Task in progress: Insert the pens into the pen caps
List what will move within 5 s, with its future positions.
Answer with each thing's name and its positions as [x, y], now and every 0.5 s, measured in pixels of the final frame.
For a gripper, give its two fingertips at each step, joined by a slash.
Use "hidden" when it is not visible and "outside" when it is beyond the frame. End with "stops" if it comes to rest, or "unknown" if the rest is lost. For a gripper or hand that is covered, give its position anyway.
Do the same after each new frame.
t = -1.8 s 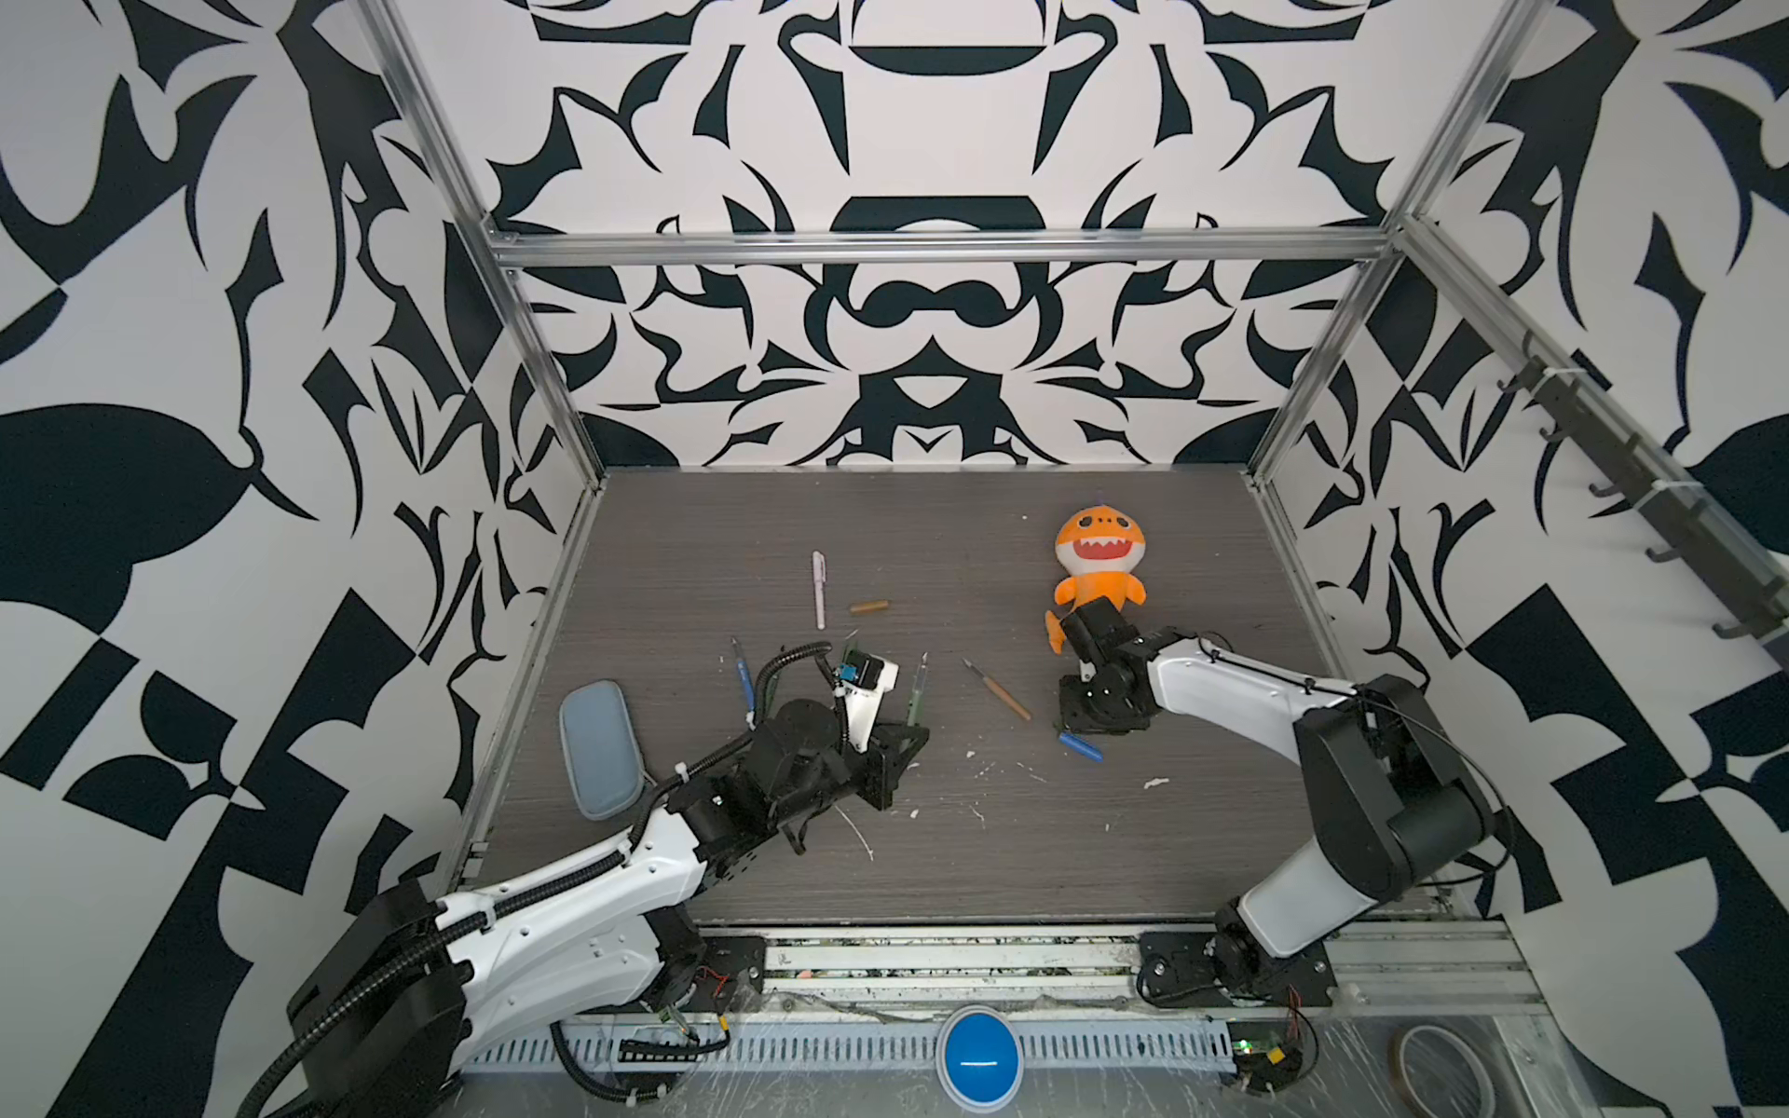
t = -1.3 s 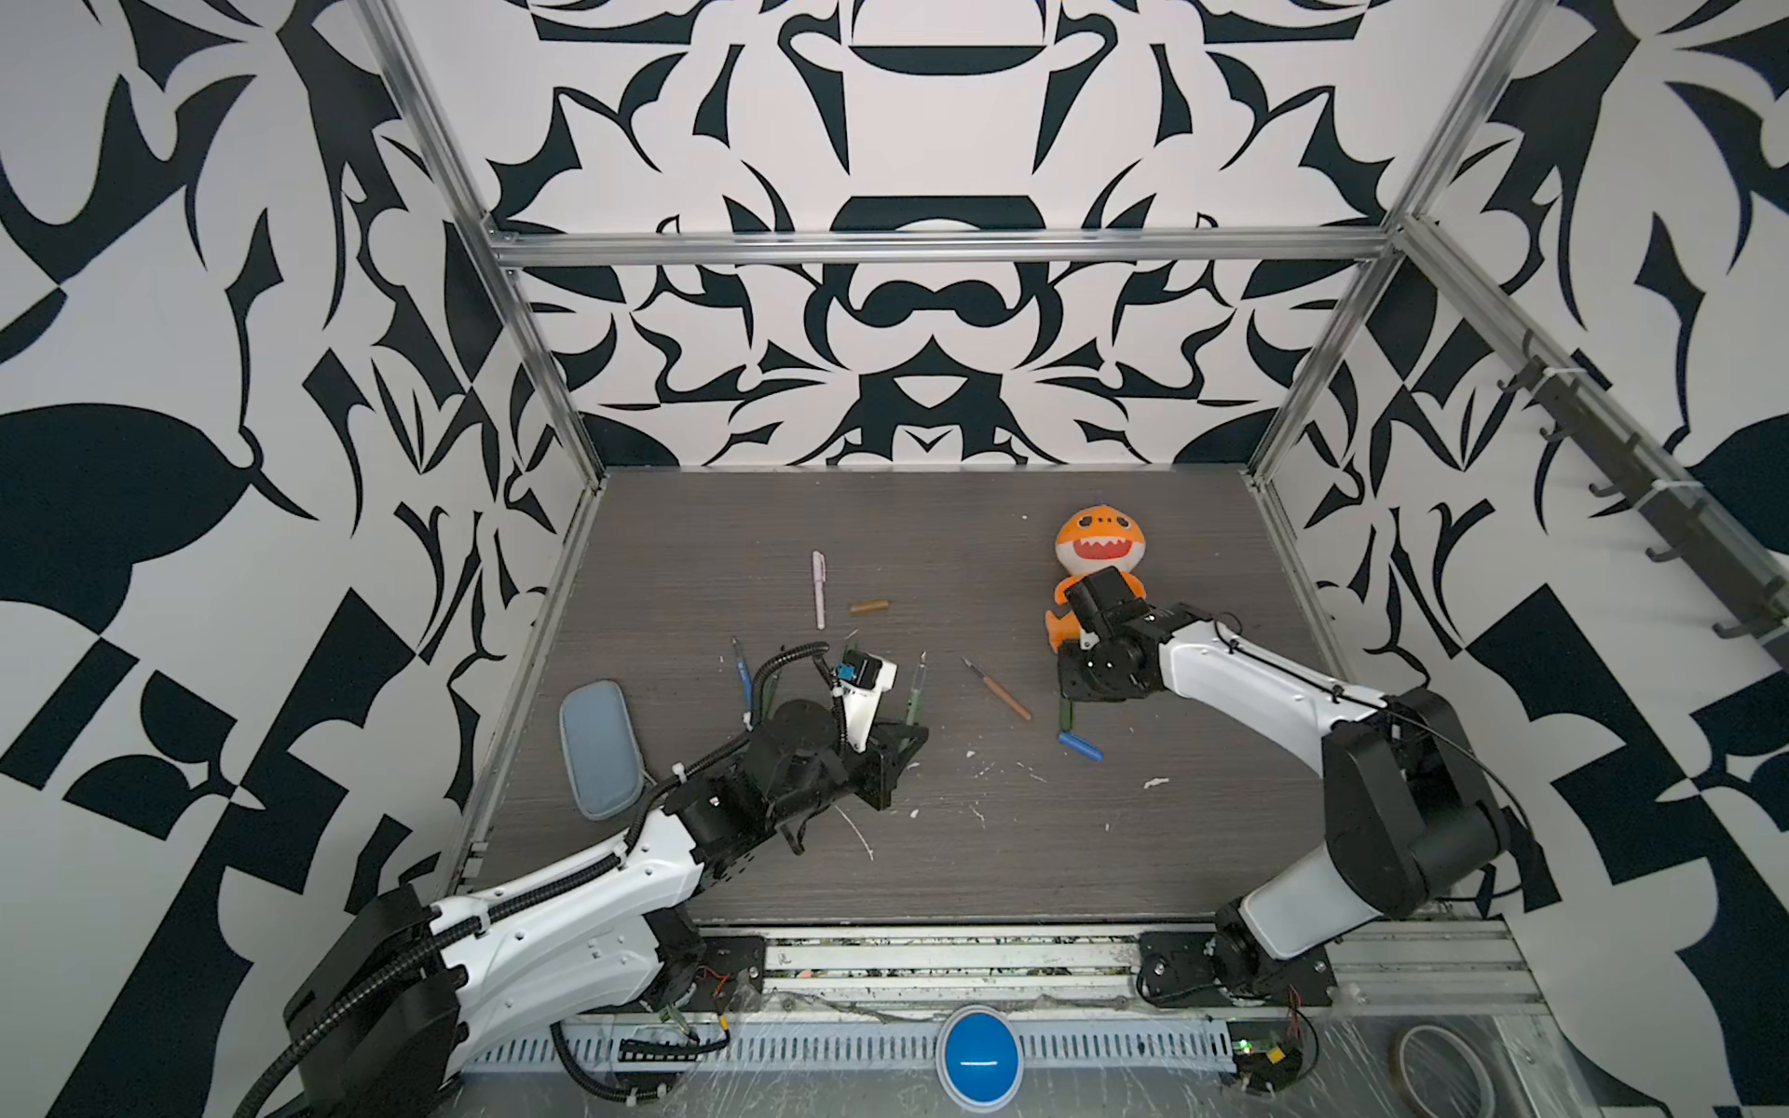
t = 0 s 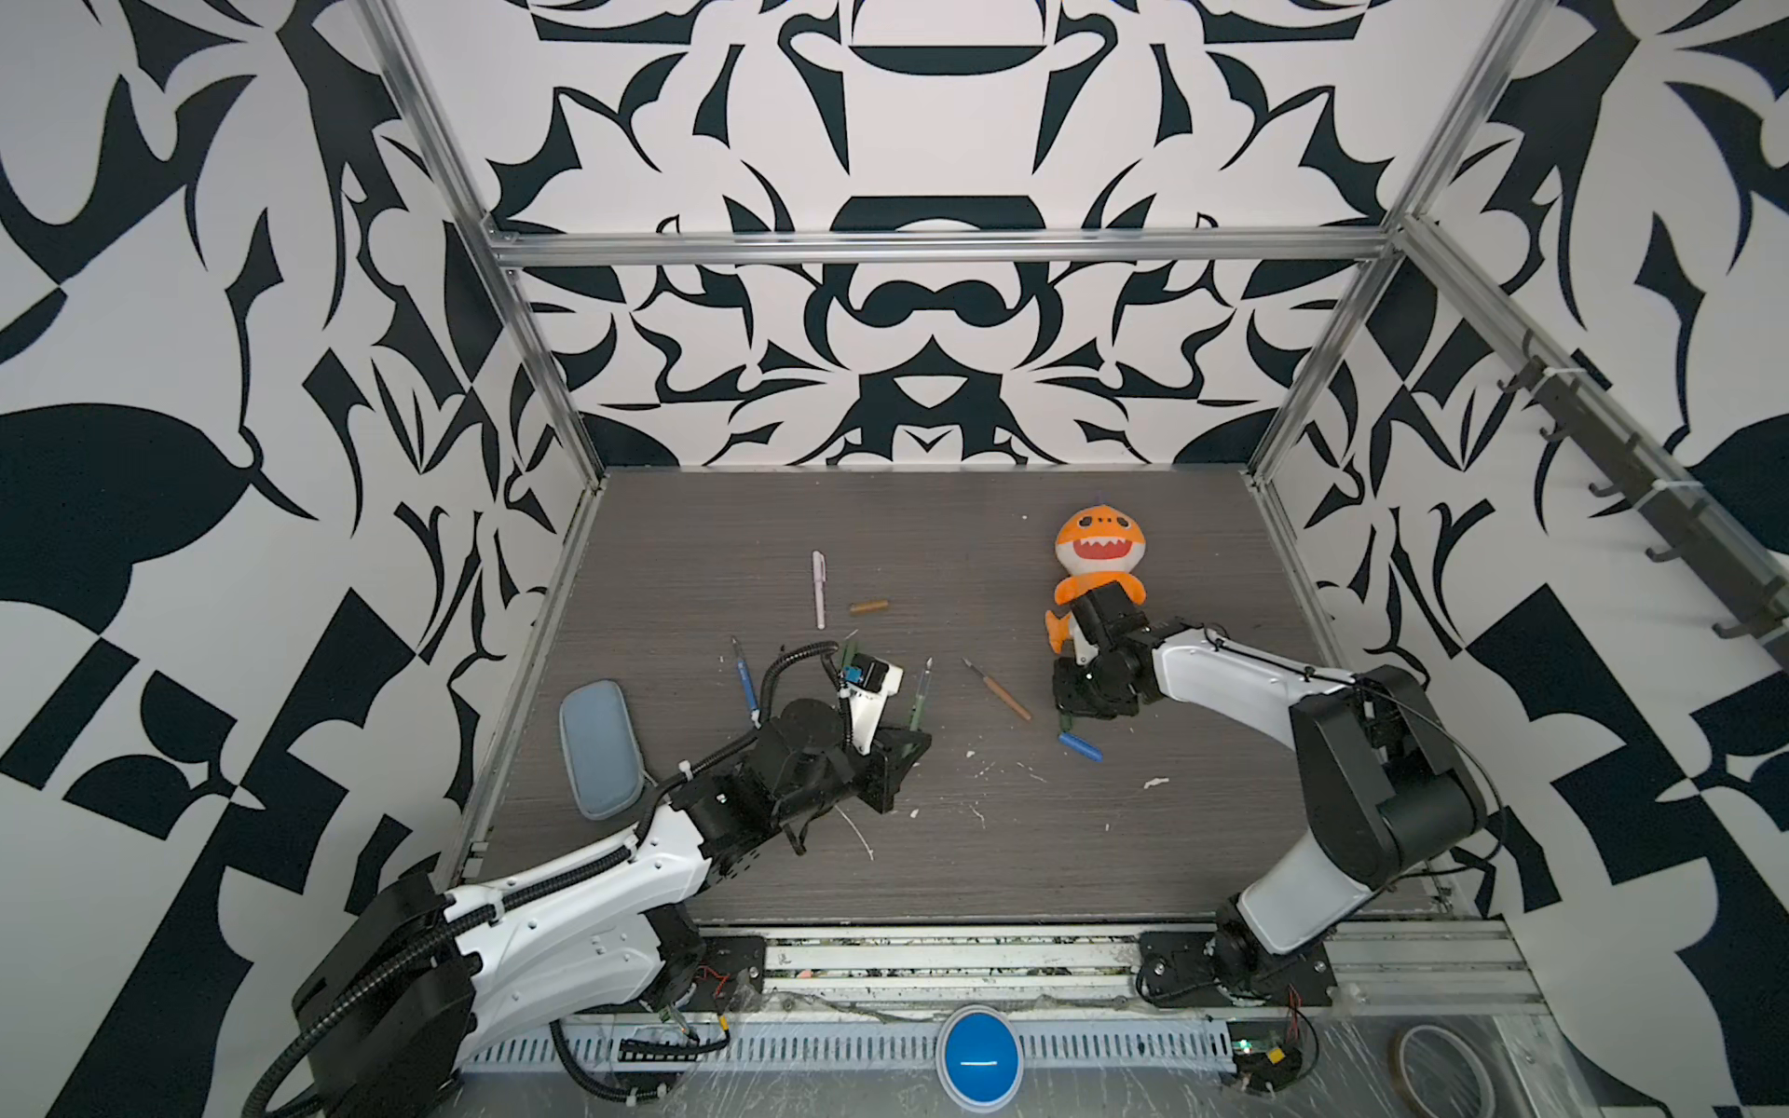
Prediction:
green pen: [922, 702] [922, 702] [925, 699] [931, 696] [934, 696] [933, 698] [931, 694] [934, 679] [939, 669] stops
green pen cap: [1065, 713] [1062, 707] [1060, 702] [1000, 636] [948, 620] [947, 616] [939, 636] [941, 635] [948, 629] [956, 630] [963, 632]
robot's left gripper: [923, 736]/[929, 740] [924, 735]/[930, 739] [924, 735]/[930, 738] [940, 725]/[946, 729] [941, 727]/[947, 731] [941, 729]/[947, 733] [937, 728]/[942, 733] [936, 710]/[942, 714] [956, 672]/[962, 678] [954, 680]/[960, 686] [957, 687]/[962, 694]
robot's right gripper: [1062, 703]/[1074, 704] [1053, 699]/[1067, 701] [1056, 702]/[1063, 703] [999, 625]/[1005, 623] [944, 612]/[950, 610] [944, 604]/[950, 602] [933, 631]/[938, 629] [930, 637]/[934, 636] [947, 662]/[964, 655] [982, 664]/[1008, 653] [960, 635]/[985, 623]

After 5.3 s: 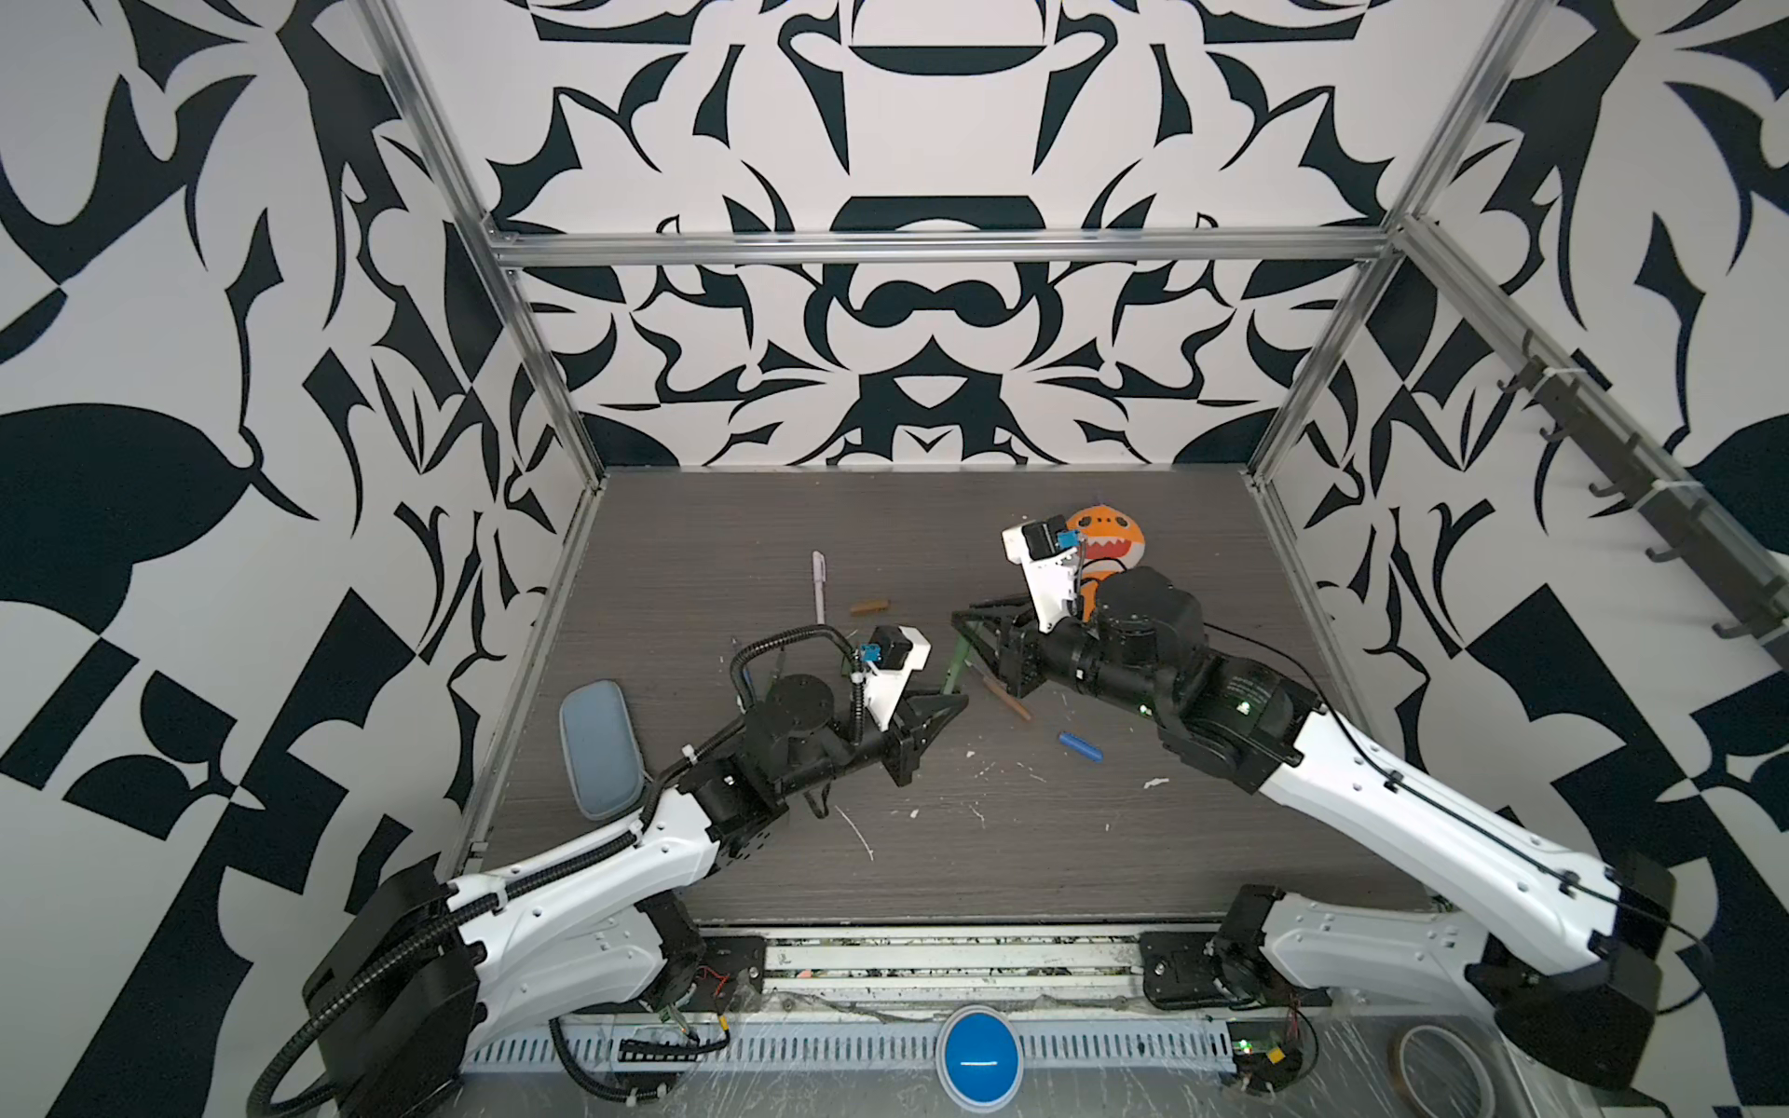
green pen: [953, 671] [957, 666] [960, 656] [960, 643] [913, 600] [820, 526] [810, 558] [800, 590] stops
green pen cap: [964, 632] [966, 626] [969, 618] [970, 607] [920, 566] [825, 492] hidden hidden hidden [797, 576] [797, 576]
robot's left gripper: [960, 691]/[965, 698] [963, 689]/[969, 696] [967, 670]/[973, 676] [974, 649]/[979, 654] [940, 668]/[946, 671] [812, 562]/[819, 560] [801, 604]/[808, 601] [798, 611]/[810, 607] [787, 589]/[810, 583] [768, 572]/[795, 561] [755, 584]/[781, 569]
robot's right gripper: [952, 618]/[969, 609] [950, 616]/[956, 613] [953, 603]/[959, 600] [953, 606]/[968, 600] [1031, 576]/[1058, 563] [1056, 672]/[1084, 672] [1063, 660]/[1092, 664] [1067, 659]/[1096, 663] [1066, 663]/[1093, 666] stops

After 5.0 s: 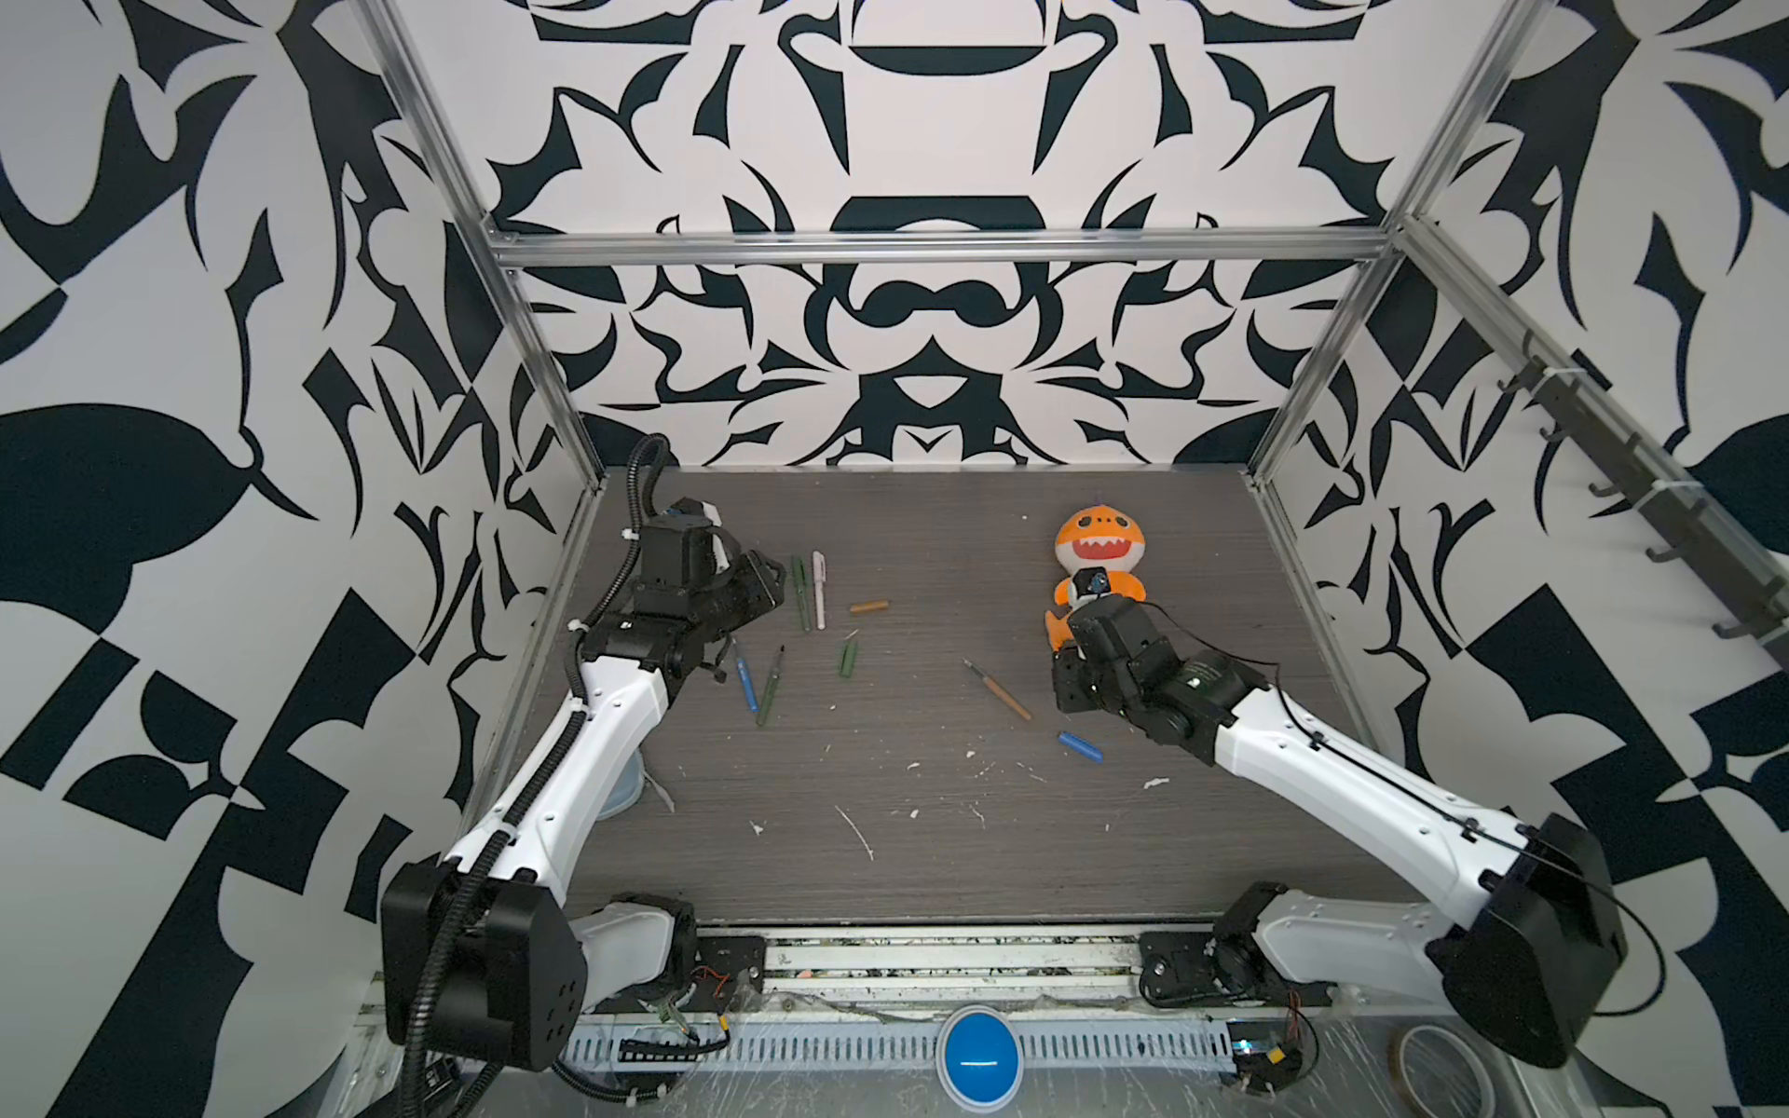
blue pen: [744, 679] [745, 679] [746, 679] [745, 679] [747, 662] hidden [945, 607] [956, 601] [960, 605] [968, 599] [972, 592]
robot's left gripper: [755, 584]/[781, 569] [731, 657]/[758, 640] [738, 682]/[757, 671] [733, 685]/[748, 678] [733, 680]/[740, 677] [863, 596]/[870, 598] [940, 615]/[946, 619] [953, 610]/[959, 614] [958, 615]/[963, 619] [957, 617]/[974, 631] [969, 627]/[974, 632]
robot's right gripper: [1058, 663]/[1081, 661] [1066, 682]/[1092, 677] [1054, 679]/[1079, 673] [1047, 673]/[1071, 667] [1048, 667]/[1072, 662] [1022, 652]/[1045, 648] [1005, 578]/[1038, 579] [969, 580]/[994, 583] [950, 578]/[959, 579] [963, 571]/[968, 571] [962, 568]/[968, 568]

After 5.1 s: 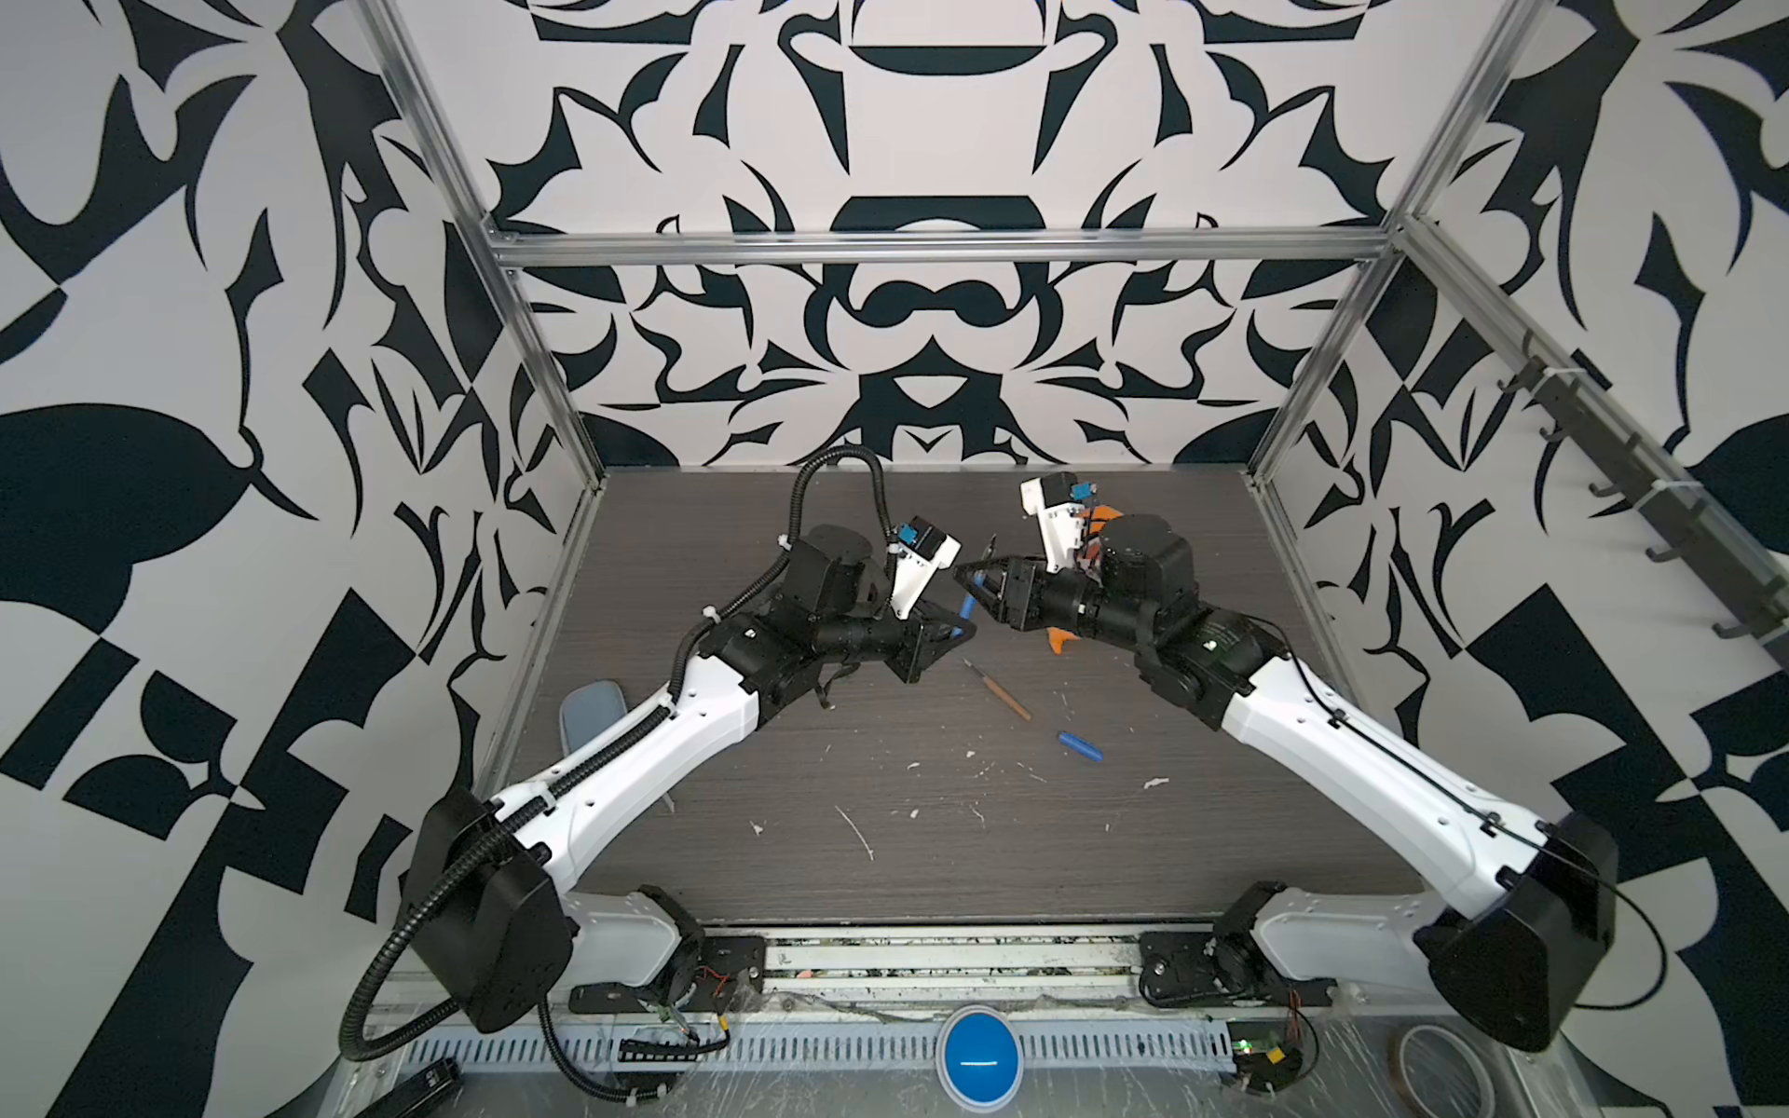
blue pen cap: [1079, 746] [1079, 746] [1079, 746] hidden [1071, 738] [1071, 735] [1073, 735] [1073, 735] [1076, 730] [1079, 686] [1059, 580]
robot's right gripper: [955, 571]/[972, 571] [1045, 615]/[1070, 614] [1067, 735]/[1092, 731] [1087, 760]/[1114, 757] [1086, 742]/[1111, 741] [1079, 715]/[1097, 716] [1068, 715]/[1087, 718] [1069, 726]/[1083, 728] [1067, 724]/[1077, 726] [1069, 690]/[1077, 692] [1048, 571]/[1055, 571]

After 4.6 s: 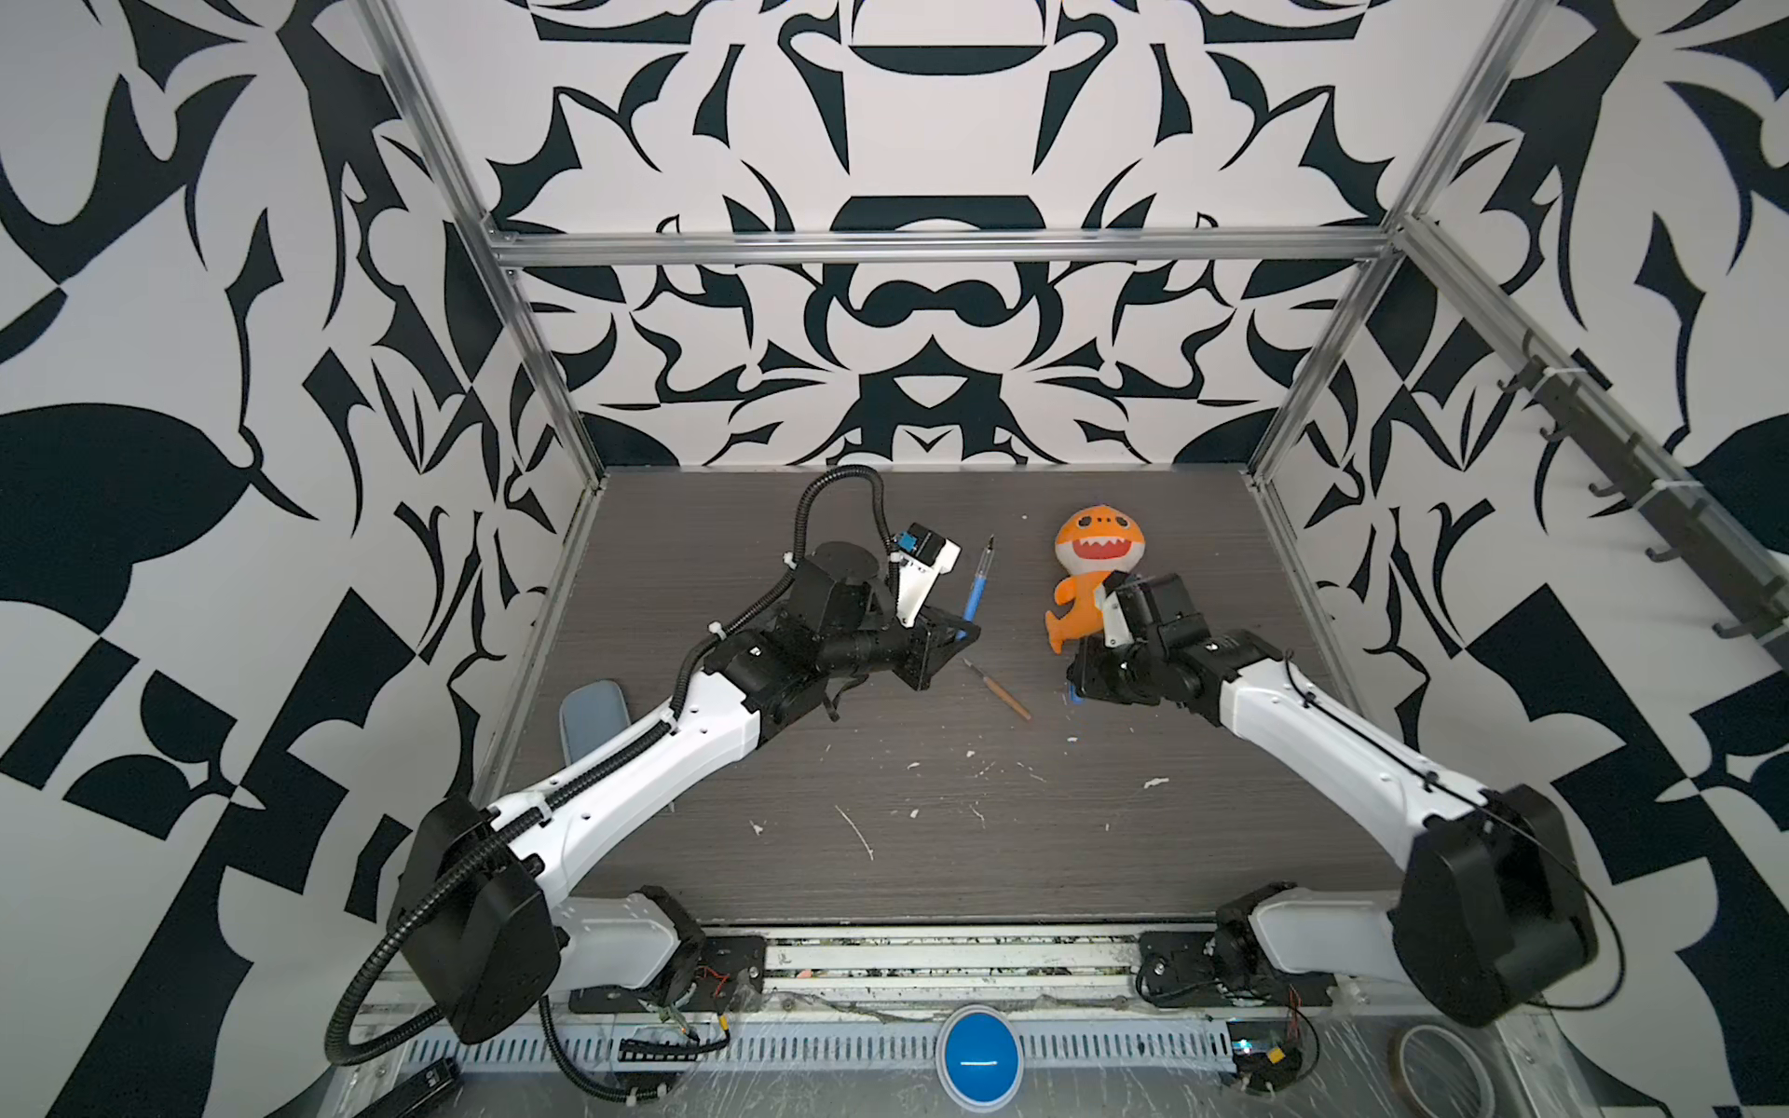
blue pen cap: [1079, 679] [1056, 565] [1020, 506] [1023, 518] [1015, 523] [1006, 536] [1003, 545] [998, 562] stops
robot's right gripper: [1068, 675]/[1076, 677] [1047, 556]/[1054, 555] [1013, 497]/[1019, 496] [1018, 505]/[1024, 504] [1010, 514]/[1016, 513] [999, 530]/[1005, 529] [994, 538]/[999, 537] [989, 554]/[995, 553] [960, 616]/[972, 611] [992, 600]/[1013, 590] [985, 517]/[1005, 510]

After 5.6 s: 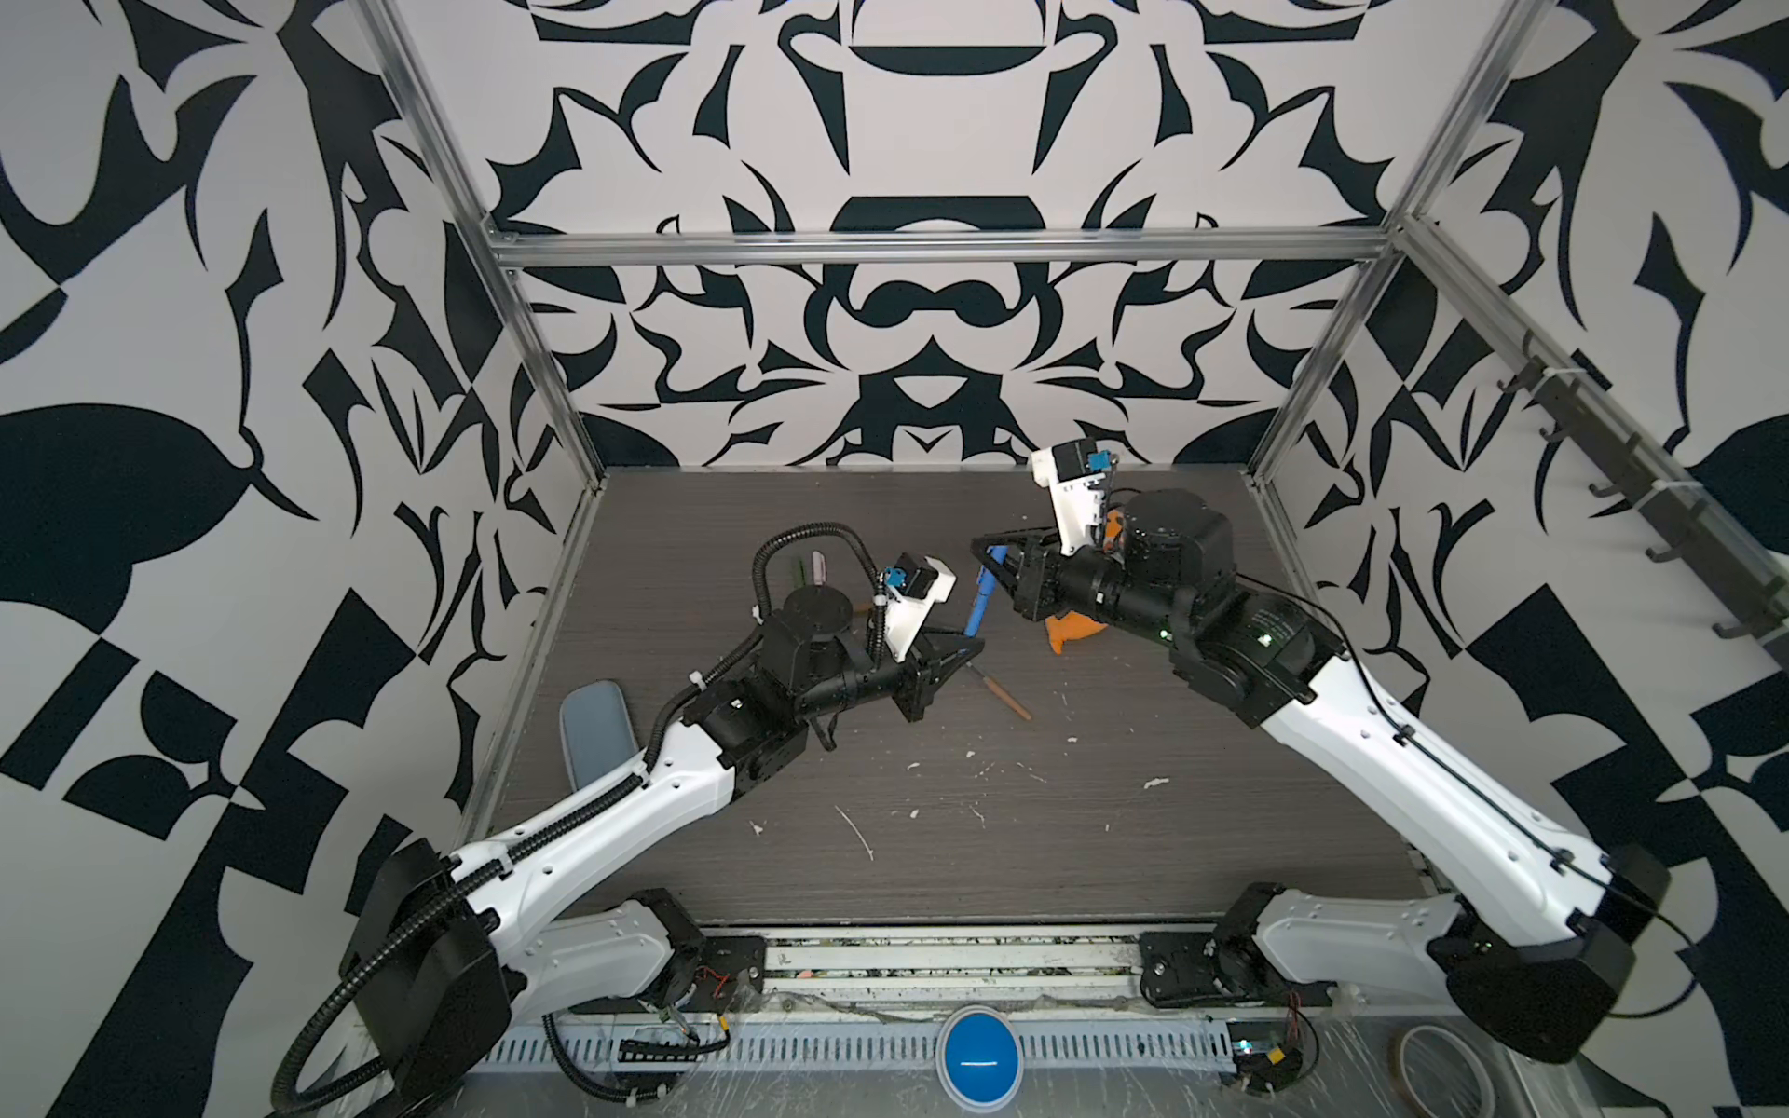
blue pen: [981, 604] [984, 603] [990, 594] [981, 598] [908, 614] [794, 542] hidden hidden [788, 601] stops
blue pen cap: [992, 567] [998, 567] [1004, 559] [993, 562] [913, 581] [797, 514] hidden hidden hidden hidden [786, 581]
robot's left gripper: [975, 636]/[981, 643] [976, 632]/[982, 638] [985, 624]/[991, 629] [985, 612]/[992, 617] [918, 643]/[924, 646] [789, 593]/[796, 591] [782, 632]/[790, 631] [786, 621]/[793, 620] [785, 621]/[799, 619] [751, 625]/[773, 623] [751, 671]/[772, 668]
robot's right gripper: [971, 545]/[979, 543] [975, 545]/[981, 543] [984, 542]/[990, 541] [972, 560]/[989, 557] [1044, 567]/[1069, 559] [1030, 658]/[1056, 655] [1060, 653]/[1087, 653] [1059, 652]/[1085, 653] stops

